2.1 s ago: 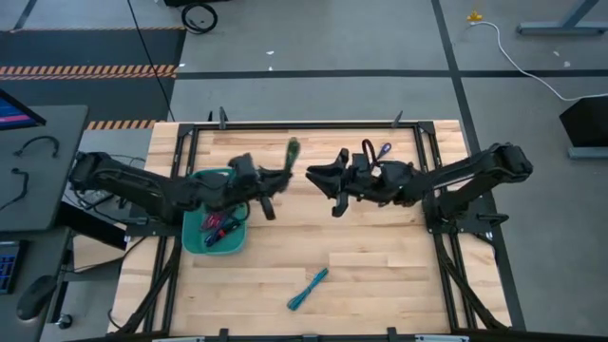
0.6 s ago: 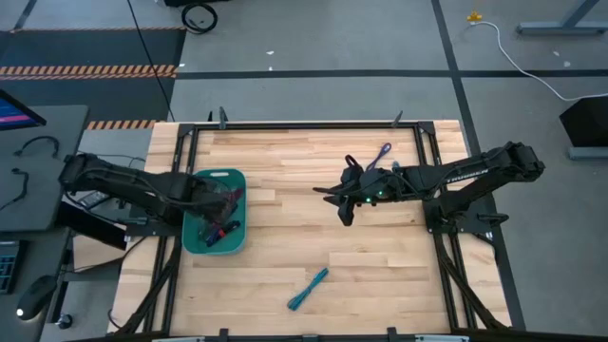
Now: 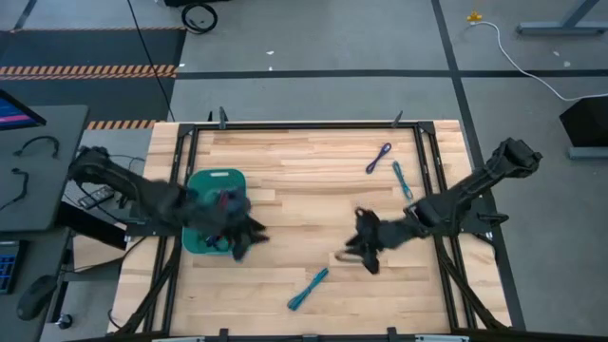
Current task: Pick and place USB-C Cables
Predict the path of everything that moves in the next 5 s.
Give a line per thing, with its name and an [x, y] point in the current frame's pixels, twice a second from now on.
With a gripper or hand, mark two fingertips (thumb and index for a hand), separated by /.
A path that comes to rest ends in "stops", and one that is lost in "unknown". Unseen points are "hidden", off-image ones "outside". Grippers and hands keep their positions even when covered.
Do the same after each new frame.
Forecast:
teal coiled cable: [308, 289] [308, 289] [306, 283] [305, 277] [285, 264] [253, 246] [220, 228] hidden hidden [214, 211] [214, 211]
teal coiled cable: [403, 181] [403, 181] [403, 181] [403, 181] [403, 181] [403, 181] [403, 181] [403, 181] [403, 181] [403, 181] [387, 186]
robot's left gripper: [265, 229]/[267, 237] [311, 295]/[314, 300] [314, 278]/[321, 288] [306, 283]/[308, 288] [285, 235]/[287, 236] [228, 208]/[229, 209] [235, 219]/[240, 221] [234, 211]/[243, 218] [246, 184]/[253, 192] [248, 182]/[255, 188] [248, 169]/[256, 174]
robot's right gripper: [344, 251]/[345, 245] [391, 267]/[390, 260] [391, 267]/[390, 260] [387, 262]/[387, 255] [381, 251]/[381, 244] [357, 218]/[359, 213] [346, 185]/[349, 181] [375, 171]/[378, 170] [394, 167]/[396, 166] [396, 172]/[403, 168] [396, 177]/[397, 177]

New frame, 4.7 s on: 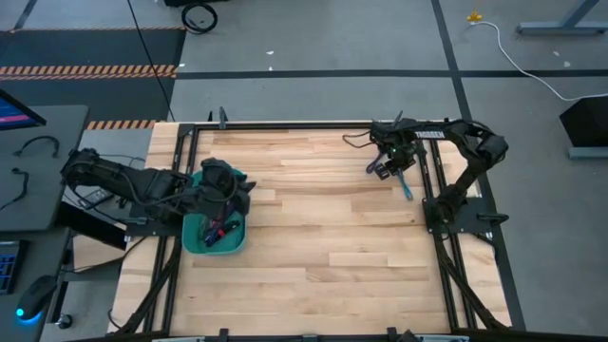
teal coiled cable: [403, 181] [376, 189] [337, 186] [288, 176] [279, 178] [247, 193] [209, 211] stops
robot's left gripper: [248, 177]/[256, 183] [248, 168]/[256, 172] [264, 175]/[270, 183] [284, 183]/[290, 199] [283, 180]/[286, 185] [258, 194]/[259, 195] [211, 198]/[212, 198] [198, 206]/[208, 207] [219, 201]/[232, 201] [259, 177]/[266, 178] [270, 187]/[277, 189]
robot's right gripper: [398, 175]/[404, 172] [390, 182]/[390, 182] [312, 163]/[312, 163] [287, 167]/[287, 166] [281, 174]/[281, 172] [295, 159]/[295, 155] [310, 163]/[311, 160] [340, 144]/[341, 140] [357, 158]/[359, 156] [378, 155]/[384, 153] [377, 153]/[386, 152]

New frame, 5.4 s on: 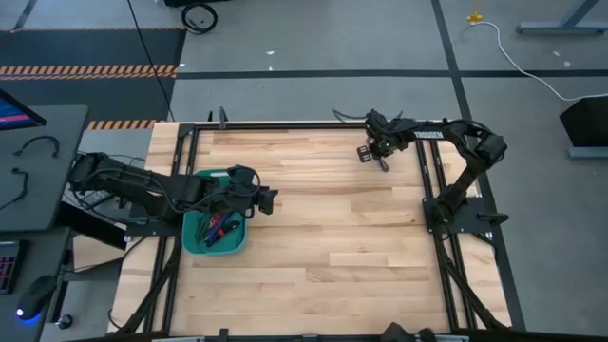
purple coiled cable: [377, 156] [343, 182] [297, 190] [273, 161] [244, 167] [216, 205] [217, 208] [219, 216] stops
robot's left gripper: [271, 188]/[278, 191] [271, 190]/[278, 193] [257, 176]/[262, 181] [221, 153]/[223, 159] [207, 148]/[209, 155] [207, 149]/[209, 155] [207, 149]/[209, 155] [211, 156]/[212, 161] [225, 167]/[228, 173] [231, 164]/[235, 168] [230, 162]/[234, 167]
robot's right gripper: [373, 159]/[376, 158] [342, 186]/[342, 186] [293, 195]/[293, 195] [277, 154]/[277, 154] [237, 164]/[238, 163] [212, 201]/[212, 200] [212, 203]/[216, 200] [239, 183]/[244, 177] [328, 196]/[329, 187] [368, 205]/[367, 199] [392, 196]/[389, 190]

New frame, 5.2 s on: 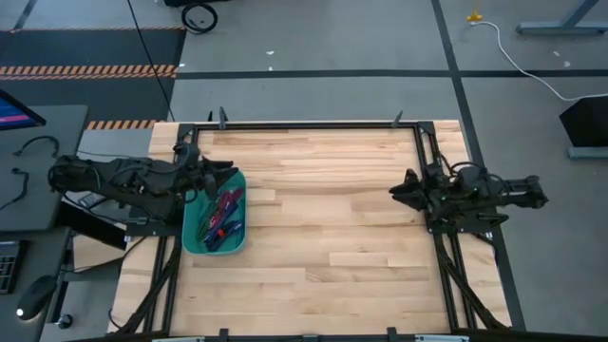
human hand: outside outside outside outside outside outside outside outside [0, 319]/[5, 303] [1, 302]/[15, 286] [6, 298]/[25, 280]
robot's left gripper: [233, 163]/[237, 168] [253, 169]/[258, 174] [253, 168]/[256, 172] [225, 174]/[225, 174] [235, 194]/[235, 194] stops
robot's right gripper: [392, 197]/[388, 191] [381, 190]/[381, 188] [378, 194]/[377, 193] stops

